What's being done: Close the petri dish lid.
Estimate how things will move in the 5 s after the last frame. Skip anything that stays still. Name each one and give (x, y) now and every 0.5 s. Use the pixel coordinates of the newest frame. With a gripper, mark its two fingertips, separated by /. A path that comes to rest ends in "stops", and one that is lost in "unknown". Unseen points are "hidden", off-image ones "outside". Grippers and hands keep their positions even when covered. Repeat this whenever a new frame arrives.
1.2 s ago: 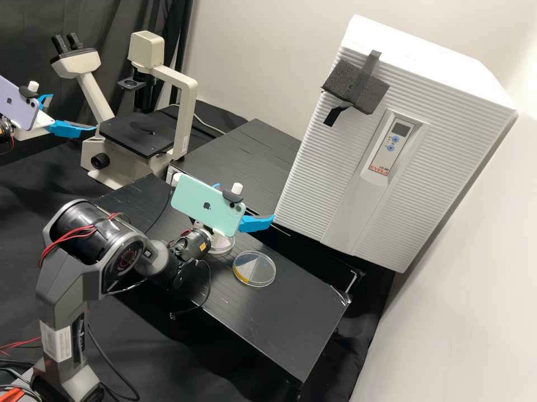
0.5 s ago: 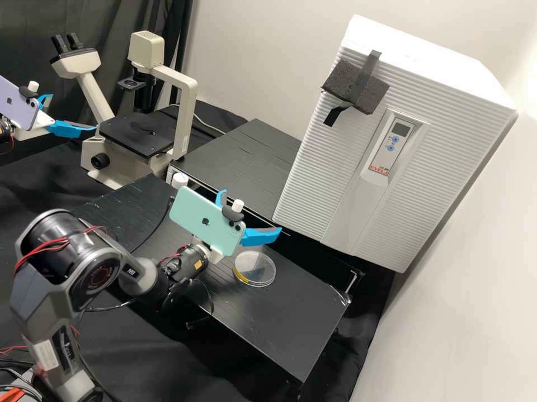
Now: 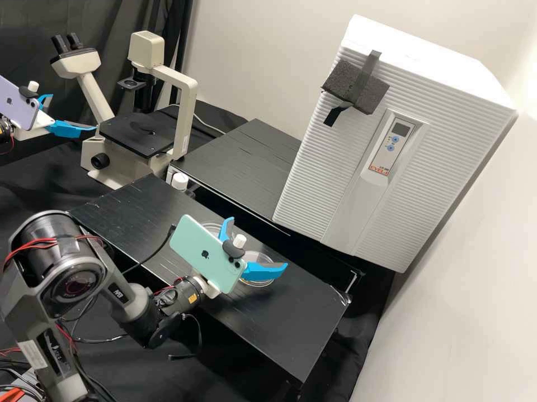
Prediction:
robot's right gripper: (282, 269)/(229, 223) (288, 280)/(238, 229) (289, 294)/(242, 242) (285, 295)/(237, 244) (281, 297)/(232, 247) (279, 296)/(230, 251) (285, 296)/(235, 252) (290, 297)/(240, 254) (286, 289)/(248, 258) stops

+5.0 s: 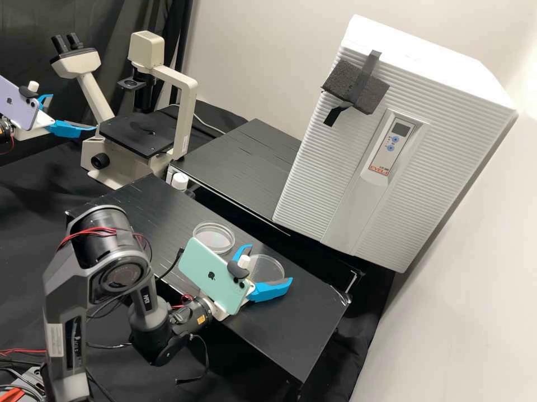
clear petri dish lid: (263, 271) (243, 248) (220, 214) (219, 214) (225, 219) (225, 225) (223, 230) (219, 232) (216, 234) (212, 235) (211, 235)
robot's right gripper: (286, 288)/(248, 257) (267, 261)/(226, 228) (243, 220)/(199, 194) (241, 215)/(197, 193) (249, 221)/(207, 199) (250, 234)/(210, 211) (245, 238)/(203, 216) (240, 239)/(197, 216) (235, 238)/(192, 216) (240, 246)/(182, 217) (245, 251)/(188, 214)

